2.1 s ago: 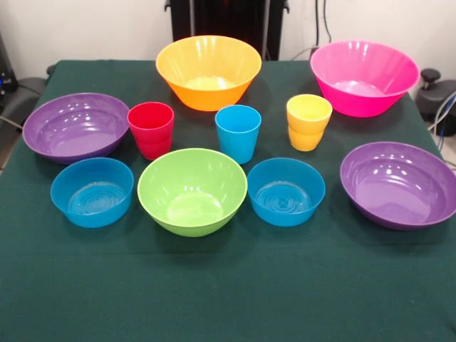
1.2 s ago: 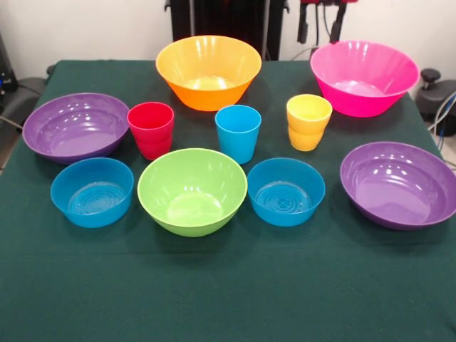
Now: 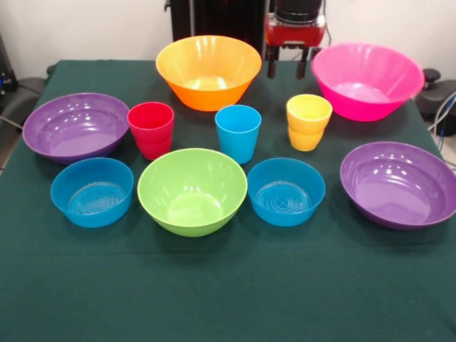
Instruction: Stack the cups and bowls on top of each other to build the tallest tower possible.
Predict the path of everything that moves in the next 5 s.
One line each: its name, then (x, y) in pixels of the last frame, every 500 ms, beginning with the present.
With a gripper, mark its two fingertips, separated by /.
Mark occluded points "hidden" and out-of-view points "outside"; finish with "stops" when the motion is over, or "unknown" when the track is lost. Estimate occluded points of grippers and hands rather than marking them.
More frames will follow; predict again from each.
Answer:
orange bowl: (209, 72) (197, 71) stops
gripper: (301, 70)/(280, 69) (280, 72)/(258, 70) (272, 73)/(251, 71) (277, 93)/(255, 92) (289, 111)/(266, 110) (296, 100)/(274, 99) (302, 82)/(279, 81) (301, 80)/(277, 79) (299, 92)/(274, 91) (300, 110)/(274, 109) (309, 122)/(283, 121)

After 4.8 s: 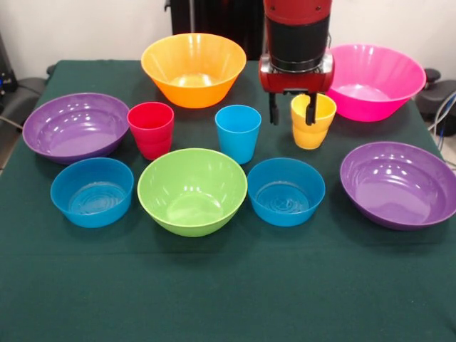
small blue bowl: (286, 192) (286, 192) (286, 192) (286, 192) (286, 192) (286, 192) (286, 192) (286, 192) (286, 194) (288, 198) (291, 204)
gripper: (306, 119)/(280, 118) (310, 130)/(285, 128) (312, 147)/(288, 144) (306, 155)/(283, 151) (301, 163)/(278, 159) (301, 165)/(278, 161) (302, 166)/(278, 162) (302, 167)/(278, 162) (302, 172)/(278, 167) (302, 180)/(277, 175) (305, 177)/(278, 172)

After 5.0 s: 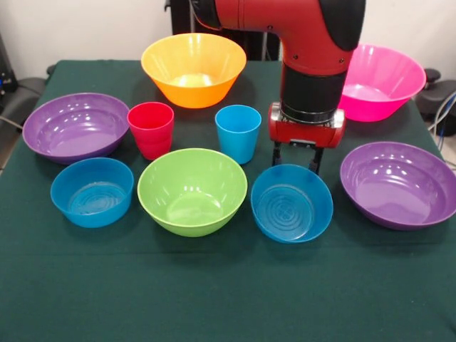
small blue bowl: (291, 204) (291, 214) (290, 224) stops
gripper: (305, 177)/(278, 172) (305, 181)/(279, 177) (300, 204)/(274, 200) (299, 210)/(274, 205) (304, 202)/(278, 197) (315, 181)/(289, 176) (320, 154)/(294, 149) (318, 127)/(292, 122) (315, 113)/(289, 107) (305, 104)/(279, 98) (295, 94)/(271, 88)

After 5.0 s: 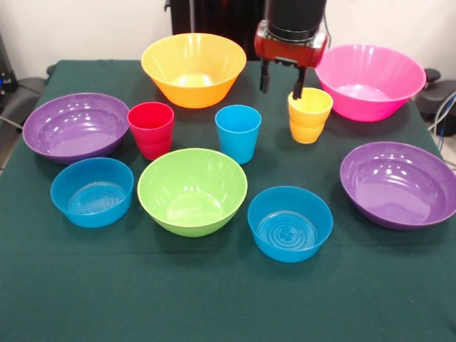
gripper: (295, 94)/(271, 88) (274, 95)/(252, 88) (262, 96)/(239, 88) (266, 93)/(243, 86) (269, 97)/(246, 90) (268, 112)/(244, 105) (271, 113)/(246, 106) (270, 116)/(245, 109) (265, 133)/(241, 126) (264, 136)/(241, 129) (269, 134)/(246, 127)

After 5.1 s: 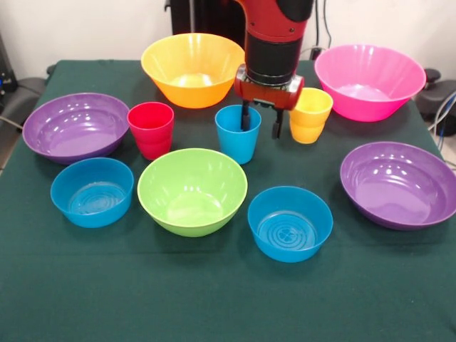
blue cup: (238, 133) (240, 133) (240, 133) (241, 129) (247, 121) (258, 99) (266, 87) (265, 96) (255, 122) (243, 149) (245, 161)
green bowl: (192, 192) (192, 192) (192, 192) (192, 192) (192, 192) (192, 192) (192, 192) (192, 192) (192, 192) (192, 192) (202, 185)
gripper: (271, 133)/(248, 126) (273, 130)/(251, 124) (273, 130)/(251, 124) (261, 127)/(260, 127) (261, 125)/(261, 125) (278, 102)/(278, 102) (286, 84)/(286, 84) (287, 93)/(287, 93) (279, 120)/(279, 120) (264, 150)/(264, 150) (263, 165)/(263, 165)

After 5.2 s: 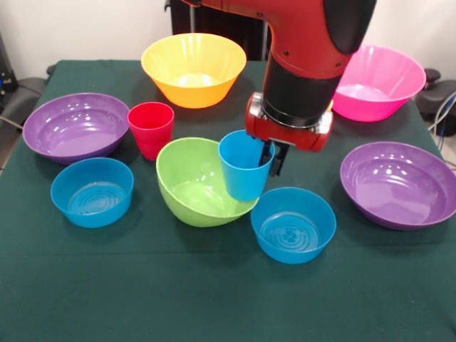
blue cup: (247, 165) (255, 171) (256, 147) (252, 134) (253, 150) (263, 165) (275, 170) (284, 174) (287, 182) (289, 191) (289, 192)
green bowl: (207, 182) (211, 182) (196, 186) (191, 188) stops
gripper: (264, 170)/(264, 170) (272, 180)/(272, 180) (275, 162)/(275, 162) (274, 136)/(274, 136) (273, 153)/(273, 153) (279, 175)/(279, 175) (292, 178)/(292, 178) (300, 182)/(300, 182) (304, 191)/(304, 191) (305, 201)/(305, 201) (307, 203)/(307, 203)

